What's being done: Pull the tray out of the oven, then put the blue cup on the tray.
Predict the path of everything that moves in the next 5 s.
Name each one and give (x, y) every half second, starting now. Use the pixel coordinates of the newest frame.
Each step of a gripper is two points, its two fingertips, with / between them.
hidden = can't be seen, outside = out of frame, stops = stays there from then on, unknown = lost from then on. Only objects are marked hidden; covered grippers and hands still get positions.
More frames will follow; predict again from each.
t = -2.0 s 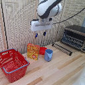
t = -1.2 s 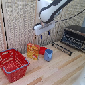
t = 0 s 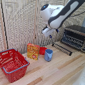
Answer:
gripper: (57, 32)/(52, 37) (61, 33)/(56, 39) (63, 34)/(59, 40) (69, 34)/(65, 39) (74, 34)/(70, 40) (77, 35)/(73, 41) (78, 37)/(74, 42) (77, 39)/(75, 42) (77, 40)/(76, 40) (76, 40)/(76, 40) (75, 40)/(74, 40)

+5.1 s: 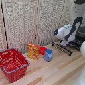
metal oven tray: (76, 38) (75, 38) (75, 39) (74, 39) (73, 40) (72, 40) stops
gripper: (74, 40)/(74, 41) (74, 41)/(73, 41) (73, 41)/(72, 41) (72, 41)/(72, 42) (70, 42)/(70, 43) (68, 43)/(68, 43) (68, 41)/(65, 44) (68, 35)/(63, 40) (69, 34)/(64, 39) (70, 33)/(64, 37) (69, 35)/(61, 38)

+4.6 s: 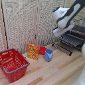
blue cup: (48, 55) (48, 55) (48, 55) (48, 55) (48, 55) (48, 55) (48, 55) (48, 55) (47, 52) (47, 46) (47, 40)
gripper: (70, 33)/(63, 37) (68, 35)/(60, 38) (63, 38)/(55, 40) (60, 42)/(53, 45) (59, 46)/(51, 48) (58, 52)/(51, 54) (56, 53)/(51, 54) (53, 53)/(53, 53) (53, 50)/(52, 50) (52, 44)/(52, 44) (51, 39)/(51, 39)

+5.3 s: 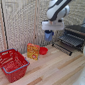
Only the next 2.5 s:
blue cup: (48, 35) (56, 27) (62, 26) (67, 28) (68, 33) (69, 36)
gripper: (53, 34)/(53, 34) (61, 26)/(60, 26) (67, 25)/(66, 25) (72, 28)/(71, 28) (75, 31)/(74, 31) (74, 36)/(74, 36)

